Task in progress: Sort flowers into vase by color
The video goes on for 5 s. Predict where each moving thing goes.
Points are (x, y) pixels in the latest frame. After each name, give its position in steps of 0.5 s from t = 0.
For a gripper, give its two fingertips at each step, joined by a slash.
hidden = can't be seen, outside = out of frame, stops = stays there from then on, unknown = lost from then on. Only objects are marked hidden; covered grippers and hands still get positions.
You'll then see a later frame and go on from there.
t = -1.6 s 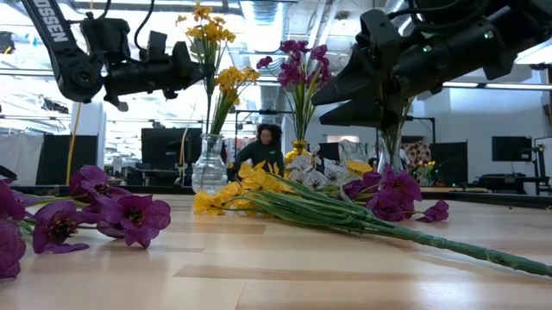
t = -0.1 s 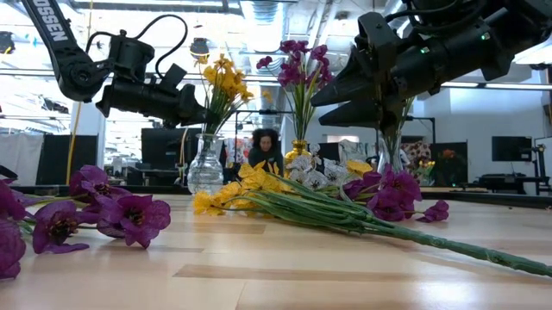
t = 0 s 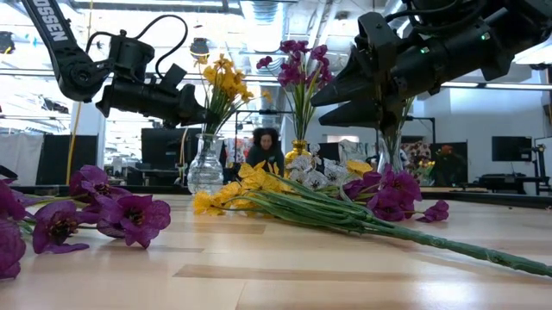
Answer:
robot's left gripper: (219, 120)/(219, 120) (213, 119)/(217, 117) (198, 109)/(203, 107) (185, 92)/(188, 88) (167, 76)/(155, 65) (120, 46)/(87, 25) (29, 78)/outside (17, 92)/outside (27, 170)/outside (20, 215)/outside (13, 223)/outside
robot's right gripper: (312, 104)/(321, 123) (312, 104)/(321, 123) (312, 104)/(321, 123) (312, 104)/(320, 123) (314, 99)/(322, 121) (324, 87)/(330, 115) stops

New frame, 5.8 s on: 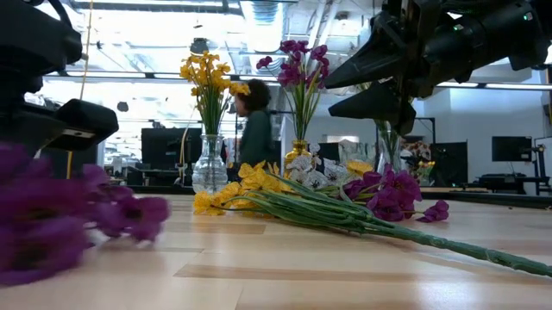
purple flower bunch: (66, 213) (73, 205) (108, 154) (157, 67) (179, 38) (221, 36) (214, 33) (252, 35) (268, 38) (268, 40) (278, 45)
robot's left gripper: outside outside (4, 205)/outside (158, 64)/(157, 63) outside (236, 2)/(236, 1) outside (256, 12)/(257, 12) (265, 17)/(266, 16) (265, 18)/(265, 17) (283, 26)/(284, 26)
robot's right gripper: (326, 86)/(331, 114) (326, 86)/(331, 114) (326, 86)/(331, 114) (324, 90)/(331, 113) (321, 100)/(334, 113) (318, 113)/(332, 122) (319, 120)/(334, 126) stops

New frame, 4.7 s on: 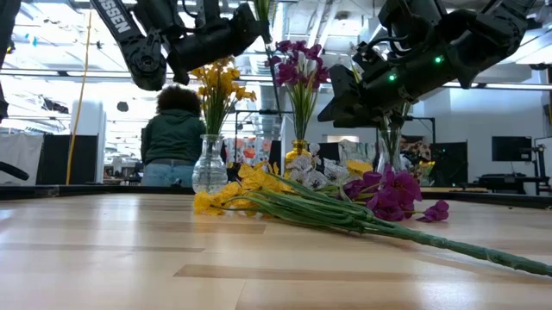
purple flower bunch: (268, 41) (284, 48) (287, 53) (287, 53) (287, 53) (289, 53) (291, 54) (293, 55) (296, 58) (299, 62) (304, 70)
robot's left gripper: (268, 23)/(268, 22) (286, 31)/(287, 31) (287, 44)/(288, 44) (287, 43)/(287, 43) (286, 41)/(286, 41) (289, 42)/(289, 42) (291, 42)/(292, 41) (293, 39)/(294, 39) (294, 43)/(294, 43) (296, 50)/(296, 50) (300, 74)/(300, 74)

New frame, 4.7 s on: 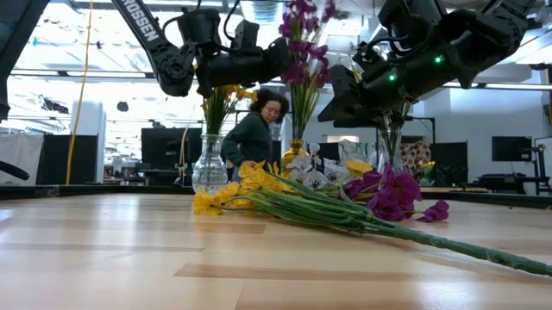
purple flower bunch: (301, 64) (306, 74) (304, 84) (303, 89) (301, 93) stops
robot's left gripper: (297, 61)/(298, 61) (301, 79)/(301, 78) (300, 88)/(300, 88) (302, 98)/(302, 98) (298, 101)/(300, 100) (291, 100)/(300, 98) (279, 94)/(288, 93) (269, 76)/(277, 76) (262, 57)/(267, 58) (260, 70)/(259, 68) (251, 65)/(247, 56)
robot's right gripper: (319, 119)/(334, 126) (319, 119)/(334, 126) (319, 119)/(334, 126) (319, 119)/(334, 126) (319, 119)/(334, 126) (319, 119)/(334, 126) (319, 119)/(334, 126) (319, 119)/(334, 126) (319, 119)/(334, 126) (317, 113)/(331, 121) (320, 97)/(332, 110)

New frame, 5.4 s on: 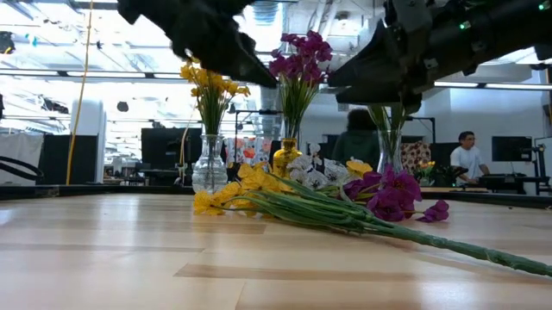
white flower bunch: (312, 175) (312, 175) (312, 175) (312, 175) (312, 175) (314, 174) (324, 170) (326, 120) (336, 78) (340, 61) (342, 49)
robot's left gripper: (276, 84)/(271, 83) (304, 146)/(298, 158) (296, 165)/(287, 175) (299, 180)/(288, 191) (301, 199)/(290, 211) (295, 203)/(291, 207) (294, 186)/(294, 187) (303, 139)/(303, 139) (314, 104)/(314, 104) (350, 36)/(350, 36) (355, 20)/(356, 20)
robot's right gripper: (330, 85)/(338, 101) (336, 87)/(343, 104) (338, 94)/(345, 109) (338, 94)/(345, 109) (338, 95)/(345, 110) (335, 81)/(343, 99) (347, 46)/(351, 67) (370, 5)/(369, 25) outside (418, 4)/(423, 25) (382, 24)/(391, 45)

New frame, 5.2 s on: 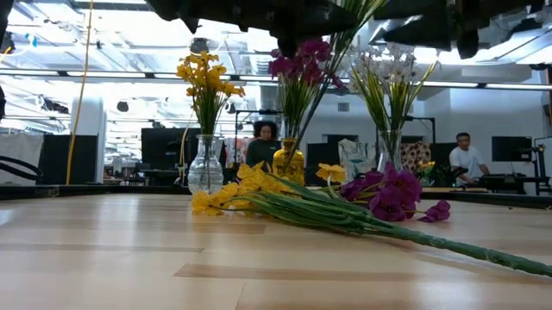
white flower bunch: (342, 45) (342, 45) (342, 43) (340, 40) (340, 40) (342, 38) (360, 35) (384, 36) (397, 43) (399, 41) (400, 50)
robot's left gripper: (355, 21)/(355, 21) (356, 19)/(356, 19) (355, 21)/(355, 21) (353, 16)/(353, 16) (353, 16)/(354, 15) (353, 17)/(354, 15) (307, 16)/(311, 8) (279, 64)/(280, 58) (297, 91)/(296, 86) (299, 83)/(300, 80) (297, 87)/(298, 83)
robot's right gripper: (377, 17)/(386, 39) (359, 5)/(367, 26) (349, 2)/(357, 24) (342, 1)/(351, 22) outside/(342, 16) (338, 6)/(340, 10) outside/(355, 1) outside (394, 19)/(396, 20) (393, 17)/(395, 17) (401, 14)/(403, 15)

